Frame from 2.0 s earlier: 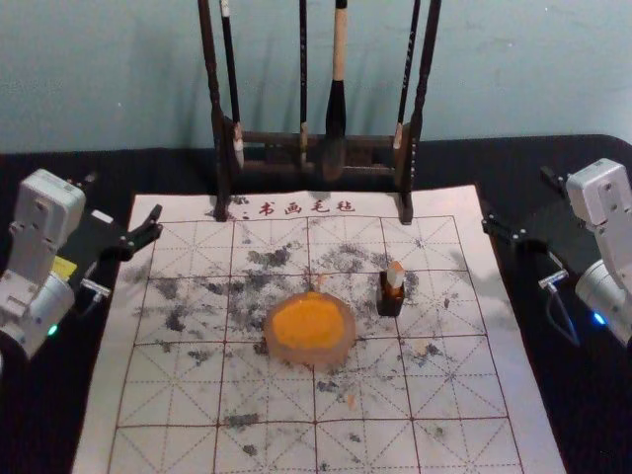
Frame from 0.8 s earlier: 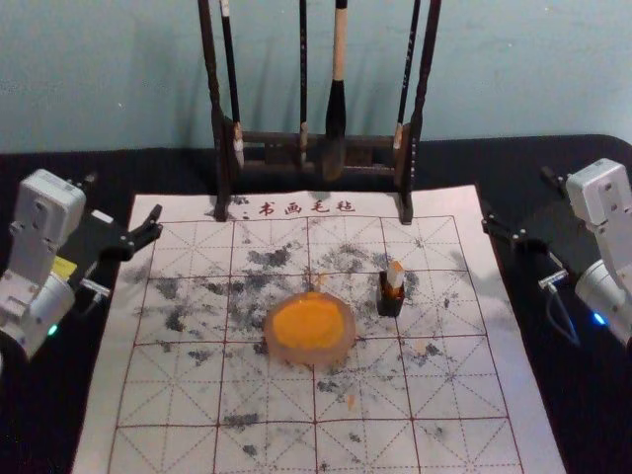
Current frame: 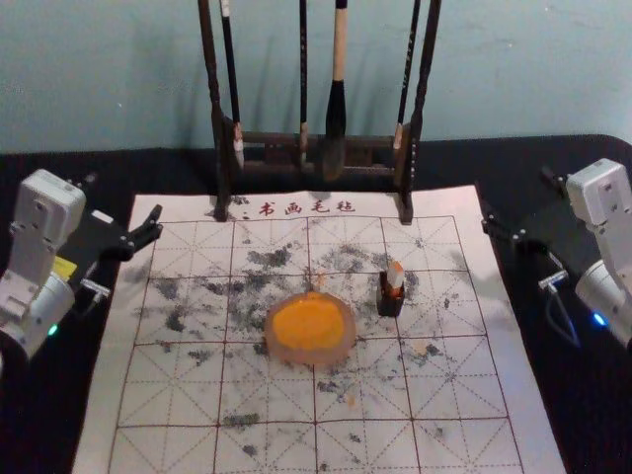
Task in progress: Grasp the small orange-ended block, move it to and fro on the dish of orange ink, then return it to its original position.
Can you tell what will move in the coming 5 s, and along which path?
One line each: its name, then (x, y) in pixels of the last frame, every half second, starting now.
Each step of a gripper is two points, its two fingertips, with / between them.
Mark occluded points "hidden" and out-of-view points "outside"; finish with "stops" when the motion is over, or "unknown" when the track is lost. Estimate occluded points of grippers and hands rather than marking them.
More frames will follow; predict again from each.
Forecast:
small orange-ended ink block: (393, 283) (393, 283) (393, 283) (393, 283) (393, 283) (393, 283) (393, 283) (393, 283) (393, 282) (394, 257) (356, 254)
robot's right gripper: (484, 203)/(542, 171) (446, 266)/(498, 236) (393, 302)/(440, 269) (371, 285)/(420, 257) (362, 278)/(411, 251) (362, 279)/(411, 252) (370, 273)/(402, 255) (383, 268)/(393, 262) (385, 266)/(392, 262) (389, 235)/(397, 231) (347, 223)/(353, 216)

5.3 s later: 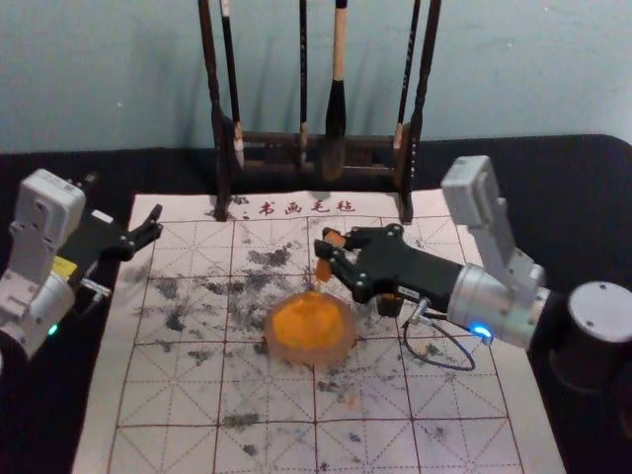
small orange-ended ink block: (328, 256) (320, 271) (313, 285) (312, 290) (312, 291) (316, 292) (320, 296) (321, 303) (310, 309) (298, 304) (305, 294)
robot's right gripper: (318, 240)/(323, 233) (300, 261)/(304, 253) (298, 272)/(302, 265) (297, 274)/(301, 267) (299, 275)/(303, 268) (302, 274)/(307, 267) (308, 279)/(313, 272) (311, 288)/(315, 281) (296, 297)/(300, 289) (283, 288)/(288, 281) (291, 277)/(295, 270)

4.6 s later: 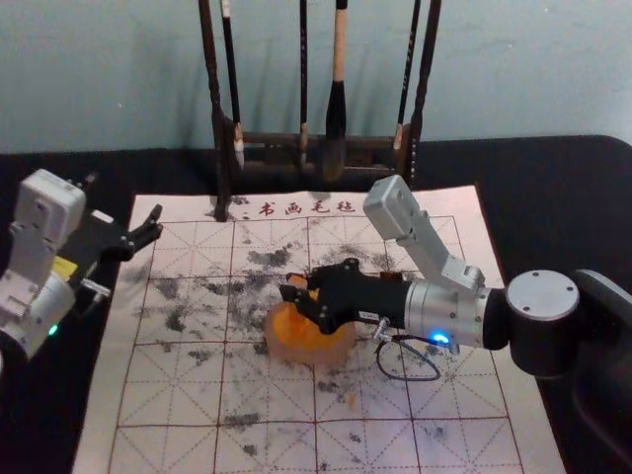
small orange-ended ink block: (297, 301) (307, 292) (322, 294) (317, 308) (307, 316) (298, 307) (306, 295) (320, 293) (325, 304) (312, 312) (298, 308)
robot's right gripper: (283, 285)/(288, 278) (294, 276)/(298, 269) (310, 278)/(314, 271) (309, 294)/(313, 286) (292, 301)/(297, 293) (281, 292)/(285, 285) (291, 278)/(296, 271) (310, 275)/(314, 268) (314, 288)/(318, 281) (297, 297)/(302, 289) (284, 293)/(288, 286)

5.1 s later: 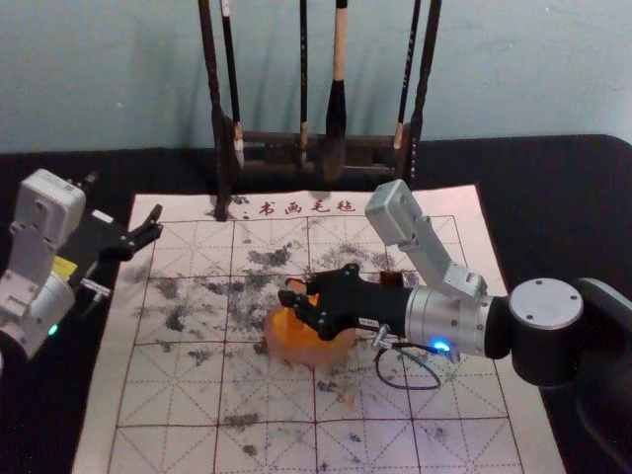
small orange-ended ink block: (295, 307) (303, 299) (311, 291) (315, 285) (335, 252) (382, 240) (395, 248) (397, 259) (400, 271) (399, 276) (396, 279)
robot's right gripper: (282, 290)/(287, 283) (284, 277)/(289, 271) (298, 272)/(303, 265) (303, 269)/(308, 263) (321, 233)/(327, 226) (381, 213)/(388, 209) (394, 241)/(401, 237) (395, 250)/(402, 246) (394, 249)/(401, 245) (392, 254)/(400, 249) (388, 260)/(395, 255)

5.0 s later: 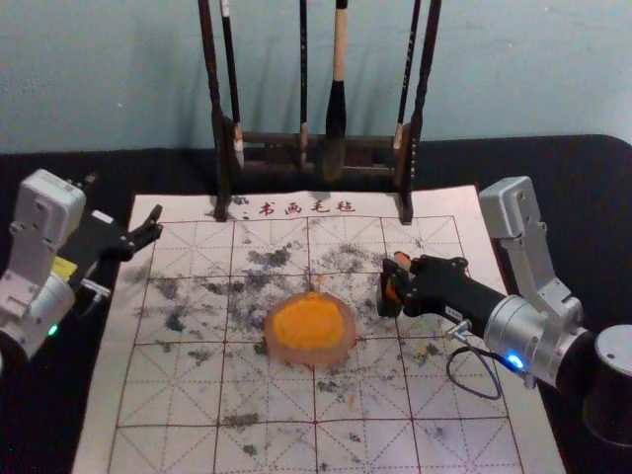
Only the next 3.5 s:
robot's right gripper: (388, 260)/(395, 255) (386, 266)/(392, 261) (385, 266)/(394, 260) (371, 272)/(403, 252) (367, 250)/(417, 220) (417, 211)/(476, 183) (429, 235)/(486, 211) (428, 234)/(486, 209)

